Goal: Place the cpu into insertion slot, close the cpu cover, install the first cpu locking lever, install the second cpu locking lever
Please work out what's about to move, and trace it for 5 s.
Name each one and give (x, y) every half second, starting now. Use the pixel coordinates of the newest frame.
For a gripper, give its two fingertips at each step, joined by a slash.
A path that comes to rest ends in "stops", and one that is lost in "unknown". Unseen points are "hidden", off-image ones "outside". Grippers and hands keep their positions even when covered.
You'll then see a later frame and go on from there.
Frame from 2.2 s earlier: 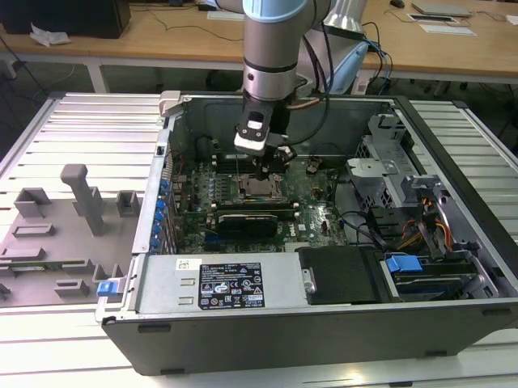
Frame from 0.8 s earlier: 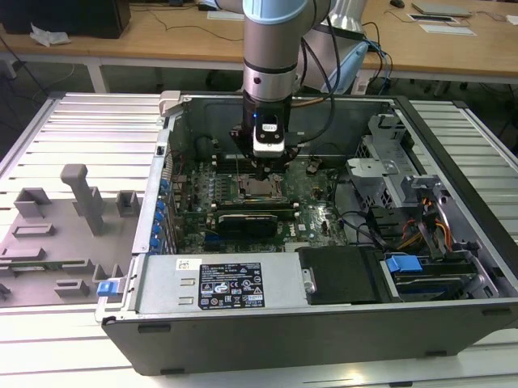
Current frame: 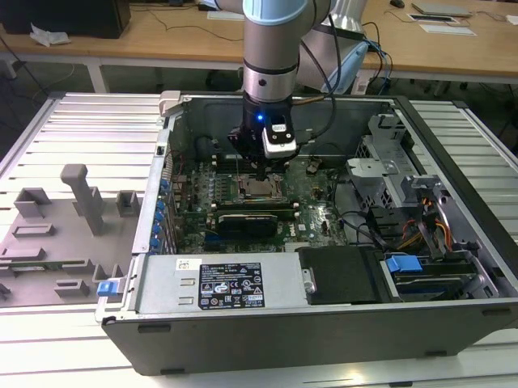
gripper: (262, 178)/(261, 178) (262, 178)/(261, 178) (262, 178)/(261, 178) (262, 179)/(261, 179) (262, 181)/(261, 181) (258, 182)/(258, 182) (257, 182)/(257, 182) (256, 184)/(256, 184) (254, 185)/(254, 185) (252, 186)/(251, 186) (249, 186)/(249, 186)

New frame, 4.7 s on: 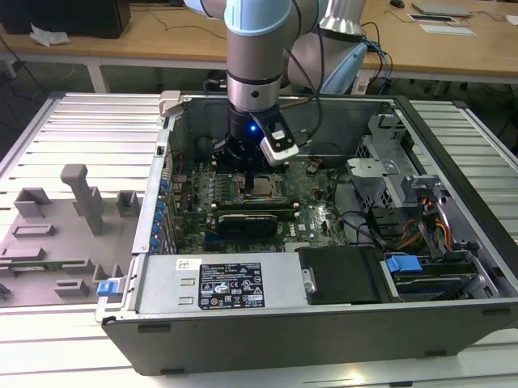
gripper: (249, 186)/(249, 186) (249, 186)/(248, 186) (245, 187)/(245, 187) (244, 189)/(244, 189) (244, 189)/(244, 189) (244, 187)/(244, 187) (245, 185)/(245, 185) (252, 185)/(252, 185) (259, 185)/(258, 185) (259, 183)/(259, 183) (260, 176)/(260, 176)

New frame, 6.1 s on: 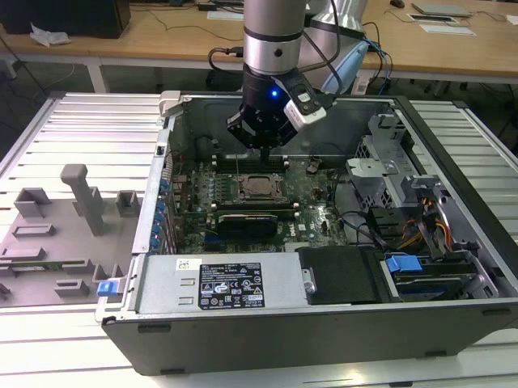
gripper: (264, 164)/(263, 164) (264, 164)/(263, 164) (264, 163)/(263, 164) (264, 163)/(263, 163) (264, 163)/(263, 163) (264, 162)/(264, 162) (263, 156)/(262, 156) (254, 155)/(254, 155) (243, 154)/(243, 154) (235, 153)/(235, 153) (229, 149)/(229, 149)

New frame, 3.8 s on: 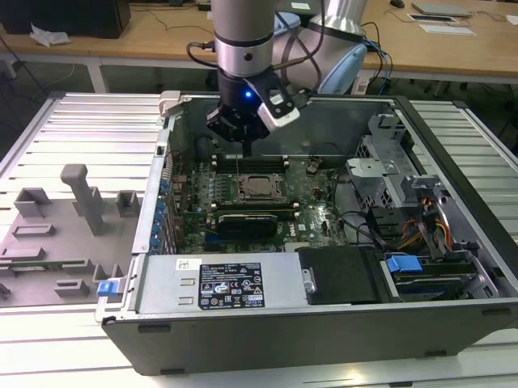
thin metal cpu locking lever: (237, 165) (237, 165) (237, 165) (237, 165) (238, 165) (238, 165) (247, 166) (255, 167) stops
gripper: (247, 154)/(247, 154) (238, 153)/(238, 153) (231, 151)/(230, 151) (229, 149)/(229, 149) (229, 149)/(229, 149) (230, 150)/(230, 150) (238, 153)/(237, 153) (248, 155)/(248, 155) (254, 155)/(254, 155) (259, 156)/(258, 156) (258, 159)/(258, 159)

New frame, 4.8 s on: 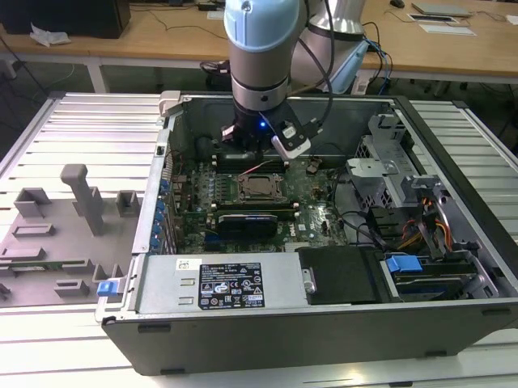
gripper: (258, 158)/(258, 158) (258, 160)/(258, 160) (258, 161)/(258, 161) (258, 164)/(258, 164) (258, 165)/(258, 165) (260, 165)/(260, 165) (262, 165)/(262, 165) (264, 165)/(264, 165) stops

